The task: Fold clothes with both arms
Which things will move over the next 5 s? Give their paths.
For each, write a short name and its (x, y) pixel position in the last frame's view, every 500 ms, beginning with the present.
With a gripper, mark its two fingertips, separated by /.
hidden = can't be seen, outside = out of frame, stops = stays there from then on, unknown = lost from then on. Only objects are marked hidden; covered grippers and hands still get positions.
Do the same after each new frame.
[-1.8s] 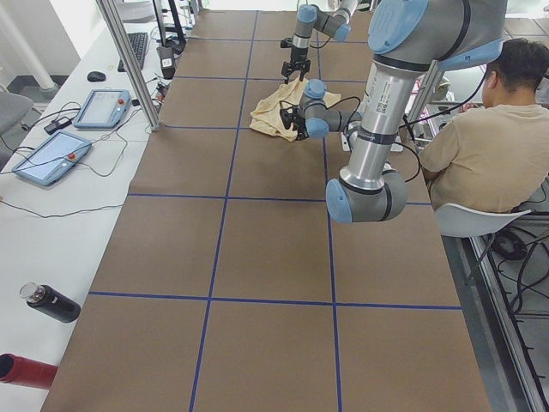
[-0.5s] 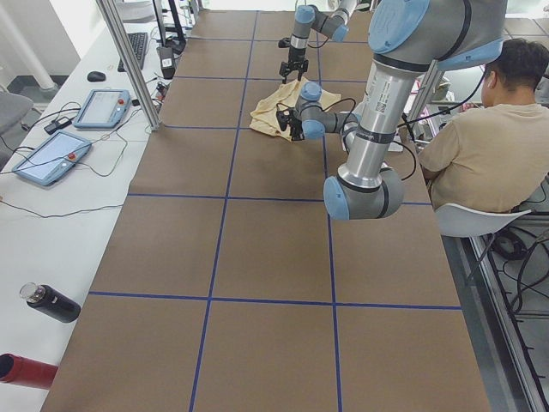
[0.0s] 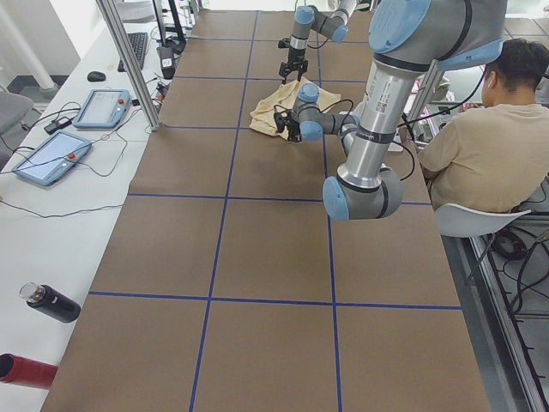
yellow shirt: (289, 109) (278, 118) (268, 127) (266, 130) (263, 132) stops
robot's left gripper: (287, 140)/(287, 139) (251, 136)/(251, 136) (211, 147)/(211, 145) (195, 154)/(195, 147) stops
robot's right gripper: (285, 85)/(298, 82) (284, 85)/(298, 82) (279, 94)/(293, 91) (281, 107)/(294, 104) (294, 117)/(309, 115) (293, 119)/(307, 116) (285, 119)/(299, 117) (288, 118)/(302, 116) (293, 118)/(307, 115) (293, 119)/(306, 116) (295, 120)/(304, 118)

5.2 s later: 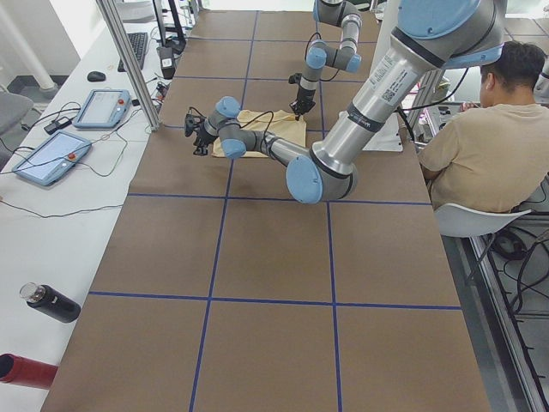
robot's left gripper: (195, 154)/(196, 146) (196, 152)/(196, 143) (223, 147)/(222, 138) (274, 147)/(270, 137) (299, 150)/(294, 140) (307, 153)/(302, 144) (308, 153)/(304, 146) (310, 153)/(306, 147) (308, 149)/(308, 149) (312, 138)/(312, 138) (312, 122)/(312, 122)
robot's right gripper: (297, 120)/(300, 119) (294, 117)/(295, 117) (296, 113)/(297, 113) (301, 112)/(302, 111) (302, 112)/(303, 112) (302, 112)/(303, 112) (302, 112)/(303, 112) (302, 112)/(303, 112) (302, 112)/(303, 112) (303, 107)/(304, 107) (299, 94)/(300, 94)

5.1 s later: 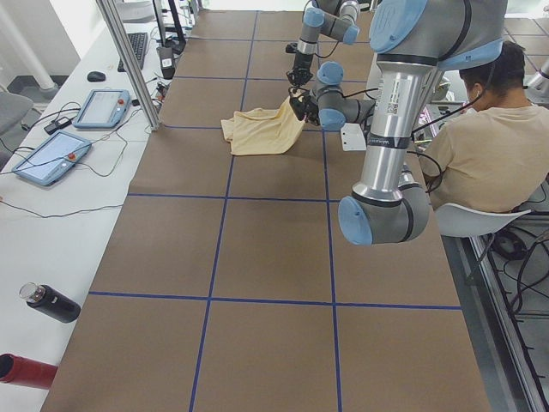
yellow shirt: (263, 130) (255, 131) (251, 131) stops
robot's left gripper: (306, 122)/(306, 122) (259, 130)/(259, 130) (237, 140)/(237, 140) (219, 156)/(216, 147) (210, 156)/(208, 147) (190, 168)/(193, 158) (165, 199)/(175, 187) (158, 228)/(180, 208) (161, 224)/(183, 204) (160, 222)/(182, 200) (156, 200)/(180, 180)
robot's right gripper: (295, 94)/(296, 94) (263, 99)/(263, 98) (245, 106)/(246, 106) (222, 112)/(229, 110) (198, 91)/(213, 87) (201, 60)/(213, 53) (217, 22)/(223, 15) (239, 11)/(241, 3) (249, 12)/(249, 5) stops

